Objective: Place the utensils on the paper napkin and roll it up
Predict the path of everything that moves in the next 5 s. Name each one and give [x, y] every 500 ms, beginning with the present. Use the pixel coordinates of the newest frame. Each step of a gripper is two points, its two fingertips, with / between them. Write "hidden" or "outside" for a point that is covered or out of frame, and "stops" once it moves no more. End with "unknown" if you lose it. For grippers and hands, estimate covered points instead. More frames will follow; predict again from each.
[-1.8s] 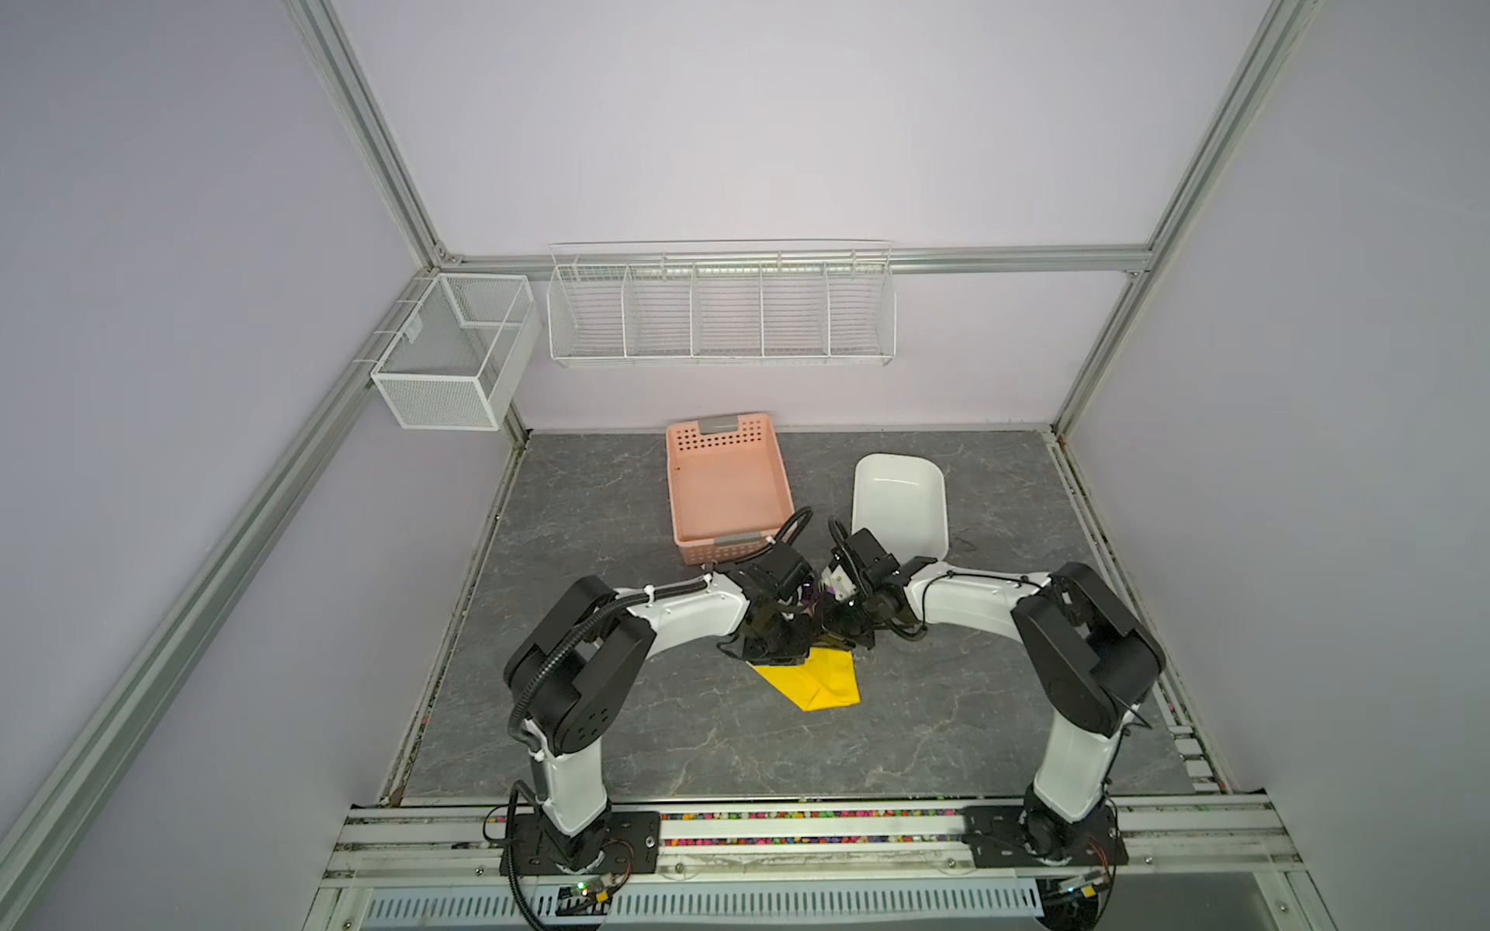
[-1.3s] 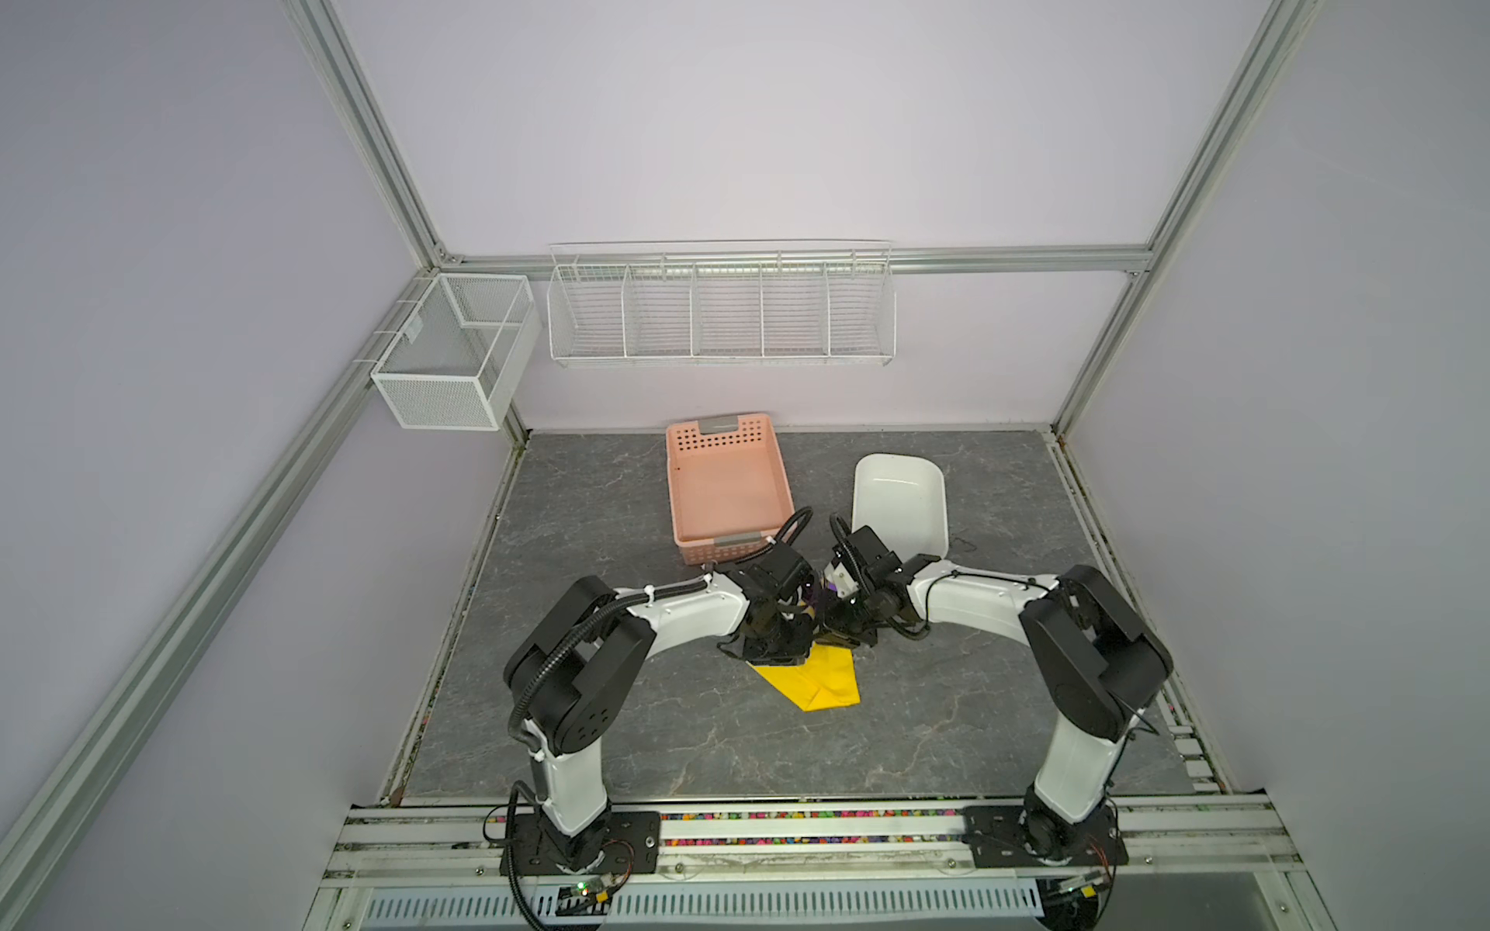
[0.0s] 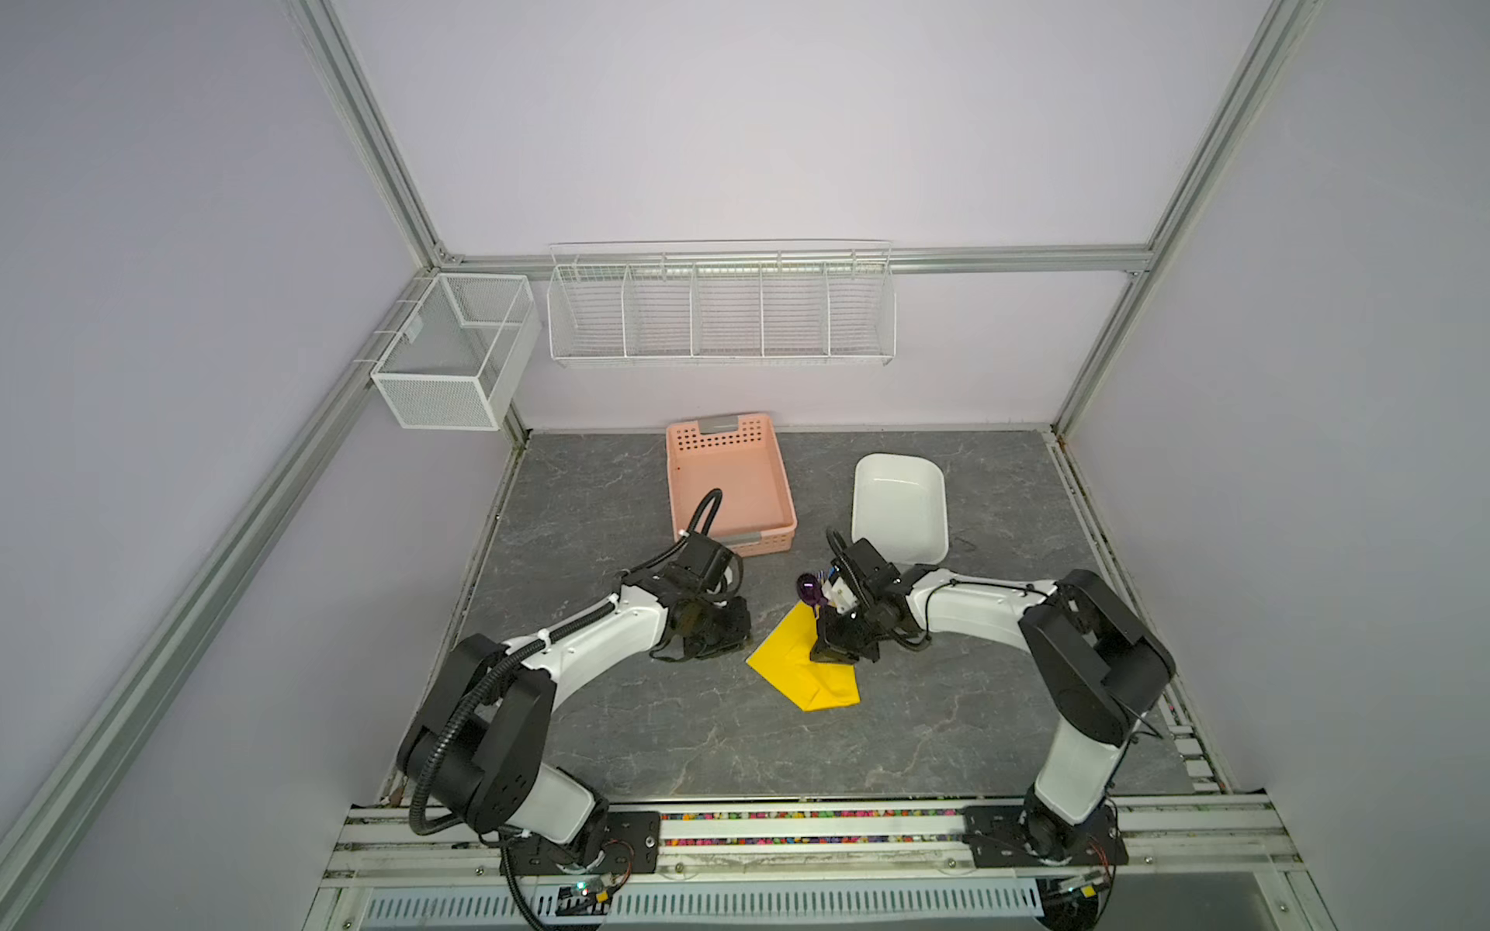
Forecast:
robot's left gripper: [744, 644]/[752, 642] [746, 671]/[758, 664] [758, 664]/[771, 653] [754, 655]/[767, 646] [759, 653]/[760, 652] [796, 639]/[798, 639] [804, 657]/[805, 656] [805, 657]/[806, 656] [805, 656]/[806, 655] [829, 630]/[830, 629] [839, 637]/[840, 637]
robot's right gripper: [811, 658]/[814, 659] [811, 658]/[814, 659] [811, 658]/[814, 659] [811, 658]/[814, 659] [811, 658]/[814, 659] [809, 658]/[812, 659] [808, 658]/[811, 659] [820, 679]/[823, 680] [827, 692]/[830, 693] stops

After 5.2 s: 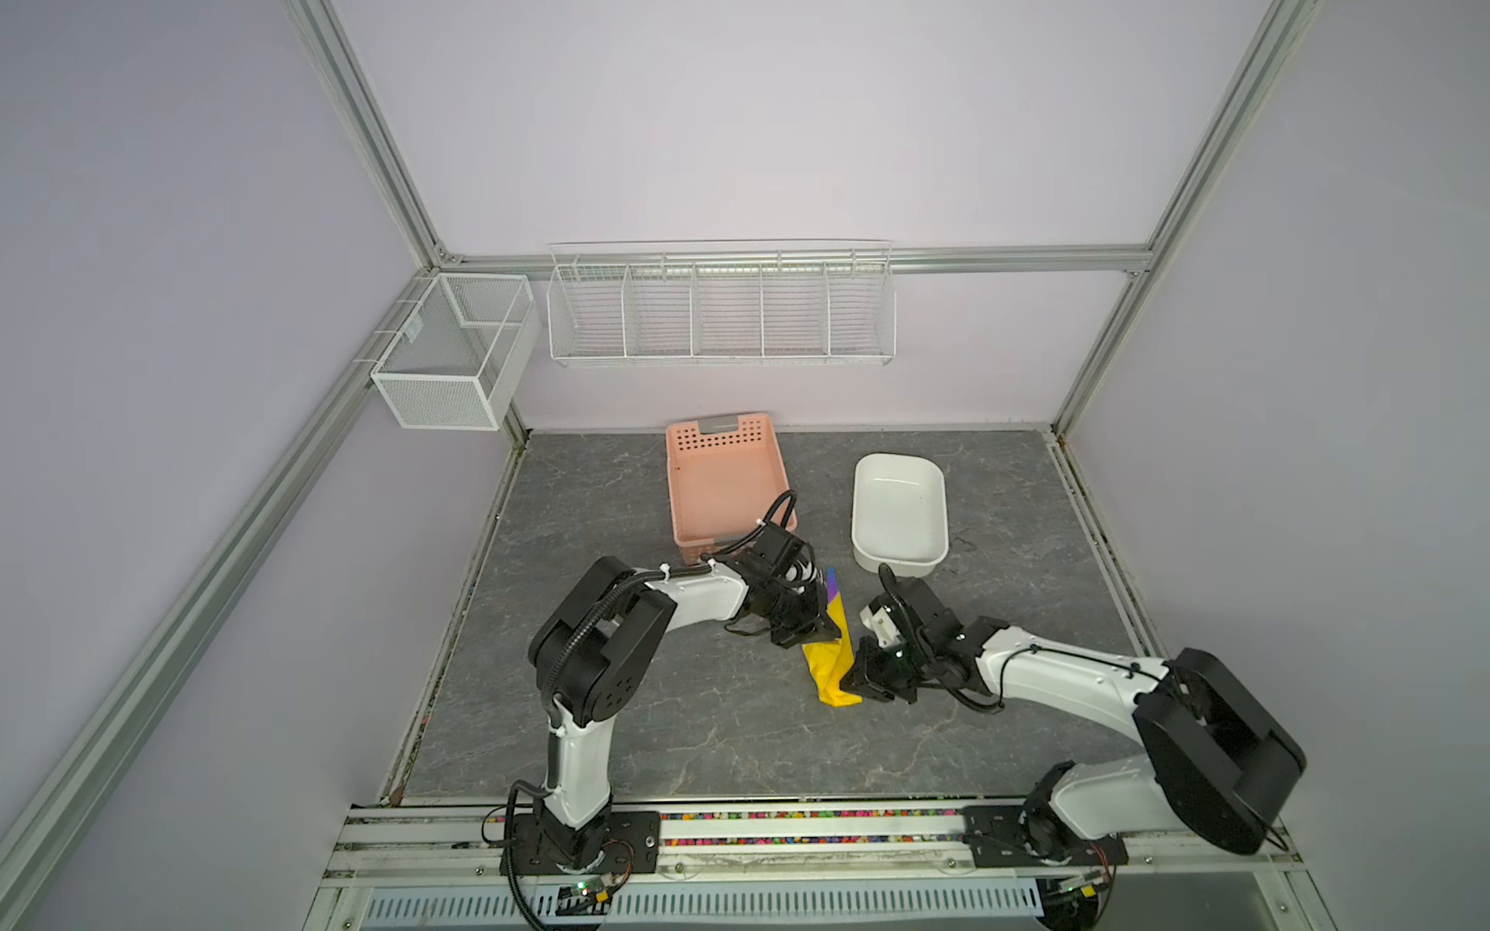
yellow paper napkin: [831, 652] [838, 652] [845, 652] [849, 652] [853, 652] [857, 652] stops
robot's left gripper: [839, 637]/[840, 637] [855, 631]/[856, 631] [868, 642]/[869, 641] [876, 646]/[877, 645] [883, 653]/[884, 652] [892, 656]/[893, 656] [897, 657]/[899, 656] stops

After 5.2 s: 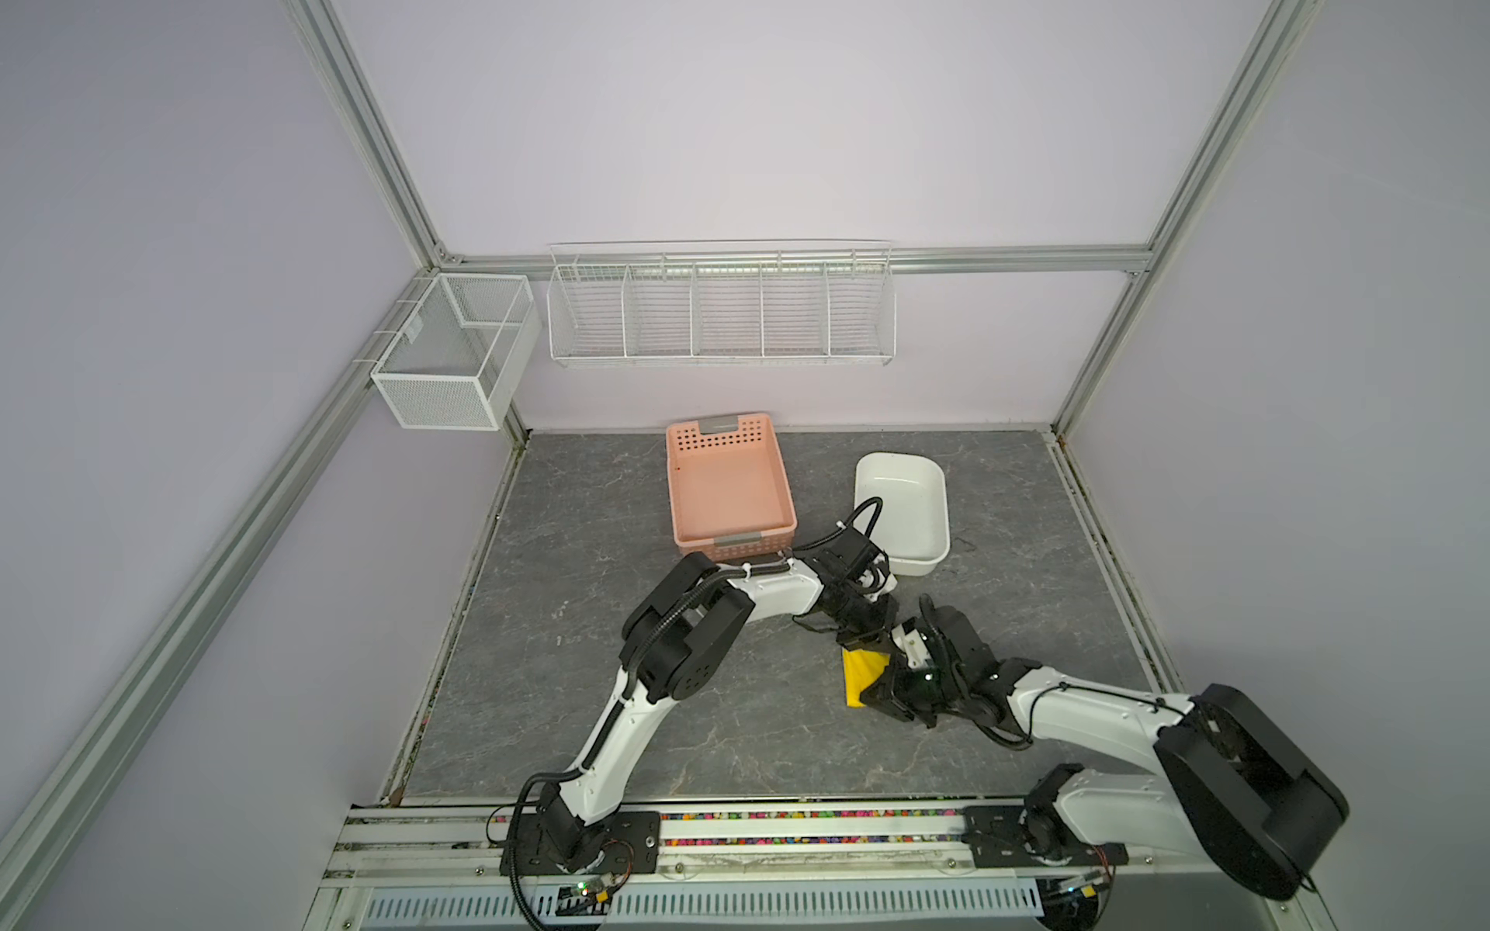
robot's left gripper: [905, 654]/[906, 654] [902, 651]/[905, 650] [881, 603]/[891, 602] [864, 627]/[866, 627] [871, 646]/[872, 646] [872, 646]/[874, 646] [873, 646]/[874, 646] [873, 656]/[874, 656] [866, 683]/[868, 683] stops
robot's right gripper: [860, 698]/[861, 699] [862, 700]/[863, 701] [862, 700]/[863, 701] [860, 700]/[861, 700] [860, 699]/[862, 700] [881, 660]/[883, 662] [880, 678]/[881, 679] [879, 678]/[880, 679] [878, 678]/[879, 679] [878, 678]/[879, 679] [873, 654]/[874, 655]

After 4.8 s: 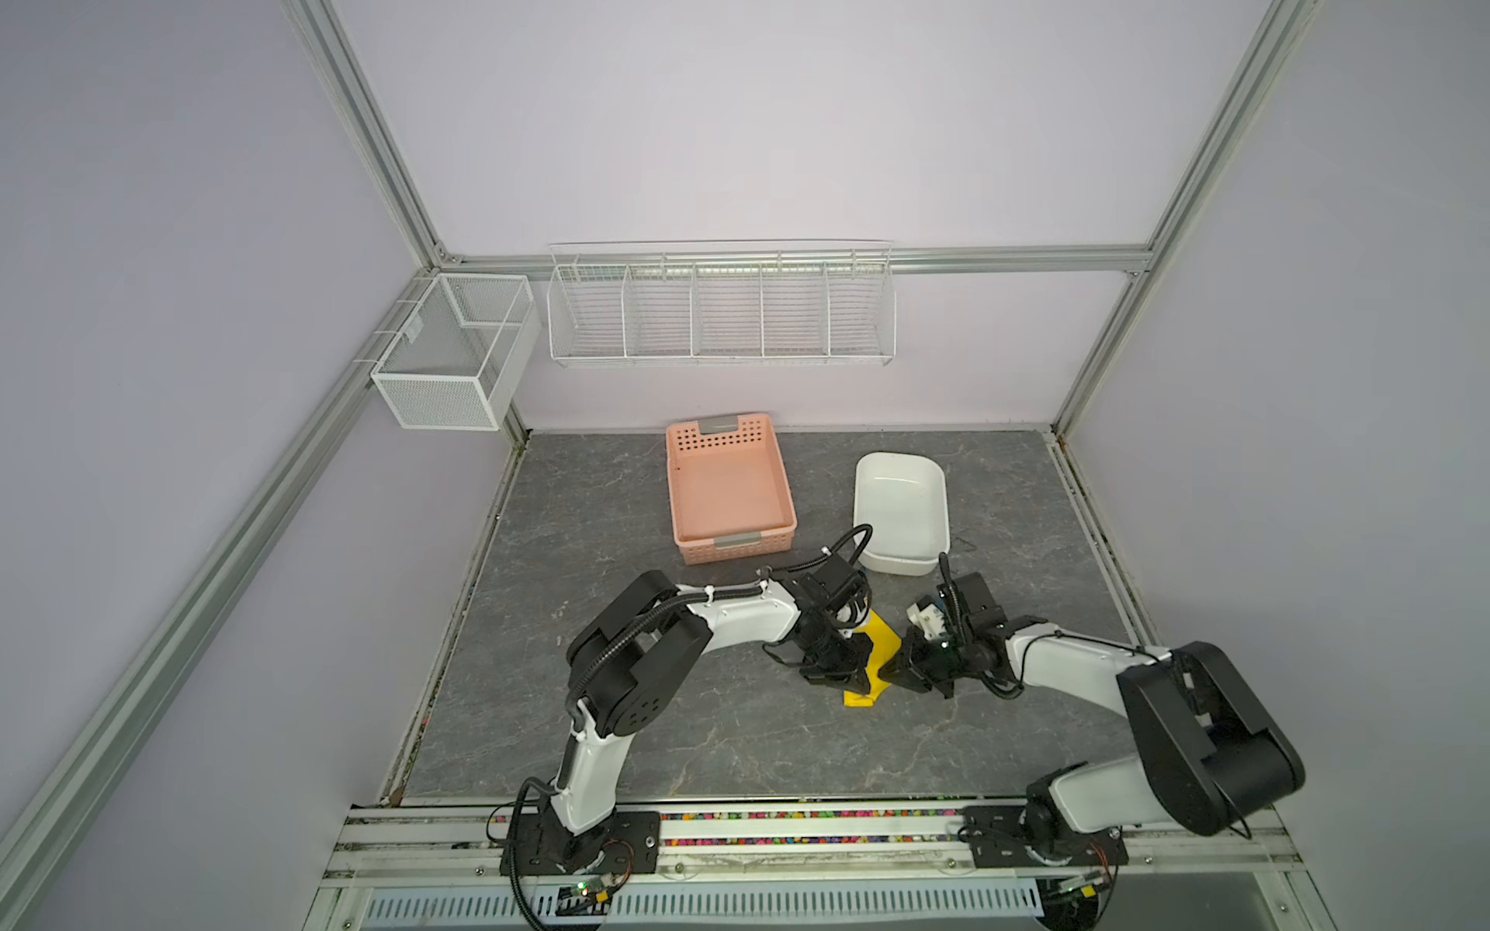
robot's left gripper: [866, 693]/[868, 693] [867, 694]/[868, 694] [867, 694]/[869, 694] [868, 694]/[869, 694] [863, 685]/[865, 685] [829, 623]/[845, 619] [834, 638]/[850, 632] [837, 658]/[851, 652] stops
robot's right gripper: [878, 674]/[879, 675] [866, 635]/[867, 636] [874, 636]/[874, 637] [868, 656]/[869, 657] stops

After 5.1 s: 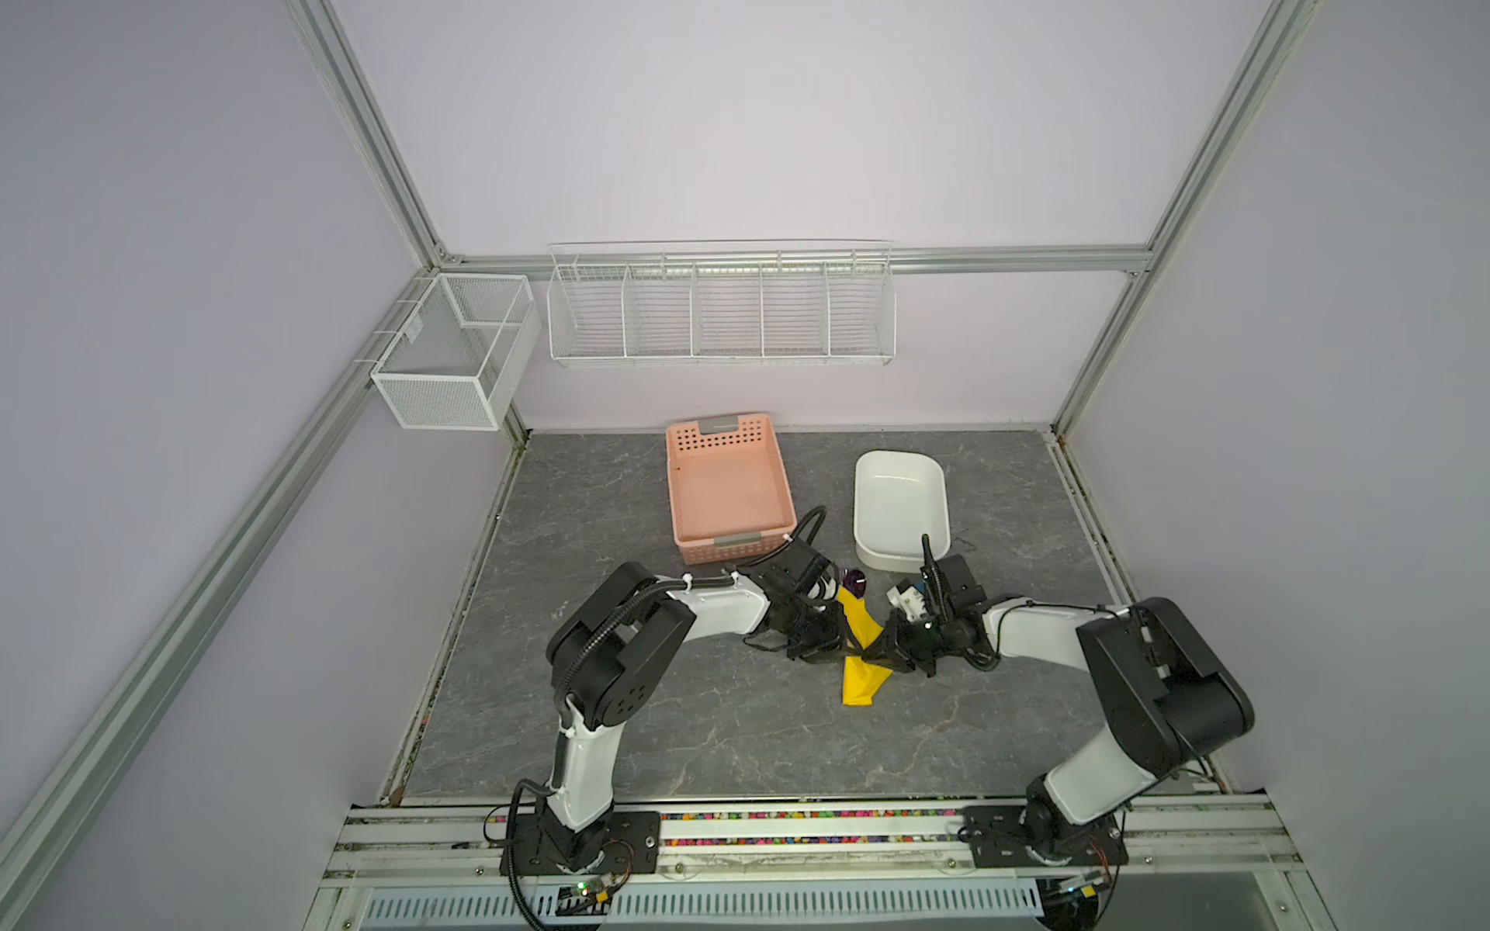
yellow paper napkin: [864, 647] [864, 647] [864, 646] [859, 643] [848, 640] [845, 626] [851, 583] [876, 488] [879, 476] stops
purple metallic spoon: [857, 626] [857, 626] [856, 626] [849, 624] [834, 617] [834, 603] [840, 558] [859, 457] [863, 443] stops
metallic fork: hidden hidden hidden hidden hidden [831, 605] [835, 563] [852, 463] [857, 450] stops
blue metallic knife: hidden hidden hidden hidden hidden [829, 603] [833, 560] [852, 461] [857, 448] [857, 445] [870, 443]
robot's left gripper: [847, 660]/[860, 655] [848, 661]/[853, 659] [851, 659]/[852, 658] [846, 656]/[847, 656] [830, 649]/[831, 649] [828, 636]/[830, 636] [831, 602]/[832, 602] [855, 501]/[856, 501] [858, 498]/[859, 498] stops
robot's right gripper: [862, 658]/[863, 659] [862, 658]/[863, 659] [863, 658]/[864, 659] [880, 660]/[881, 661] [897, 648]/[899, 649] [903, 645]/[904, 646] [907, 615]/[912, 618] [888, 550]/[904, 549] [855, 524]/[868, 518] stops

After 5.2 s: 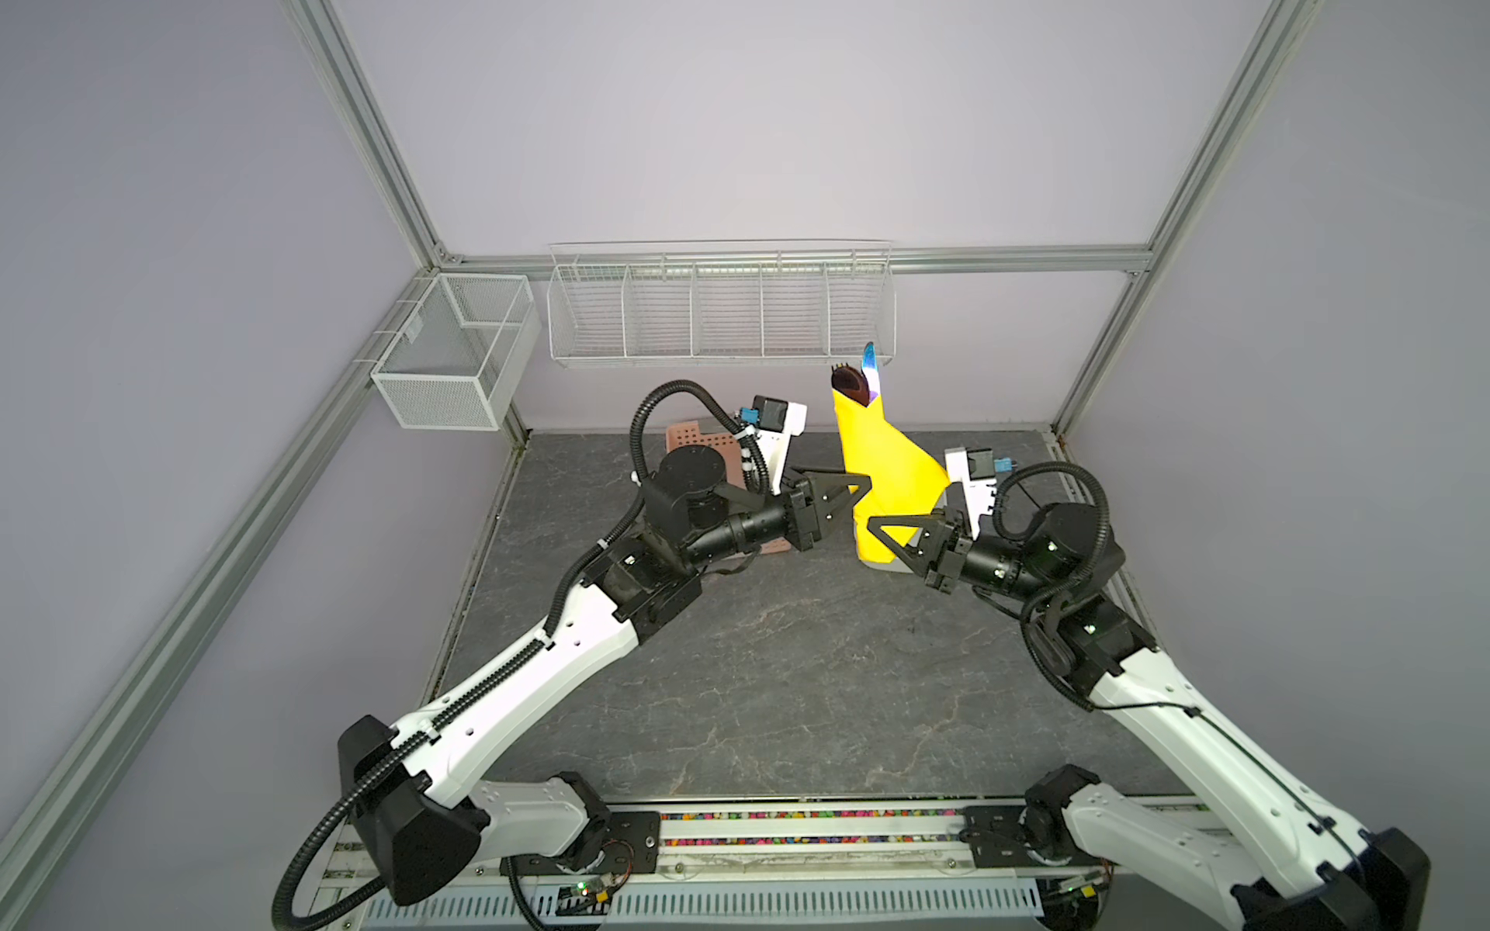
robot's left gripper: [854, 476]/[868, 483] [871, 469]/[883, 480] [891, 463]/[897, 468] [894, 467]/[896, 469] [870, 467]/[872, 469] [872, 479]/[874, 481] [876, 481]/[878, 483] [880, 477]/[881, 479] [881, 476]/[883, 478] [887, 480]/[889, 482] [893, 482]/[894, 484]
robot's right gripper: [868, 521]/[868, 520] [871, 518]/[871, 516] [870, 518]/[870, 515] [877, 523]/[879, 514] [929, 529]/[938, 516] [878, 512]/[884, 506] [871, 510]/[878, 502] [864, 506]/[869, 498] [864, 507]/[869, 498] [857, 513]/[862, 502] [853, 518]/[854, 512]

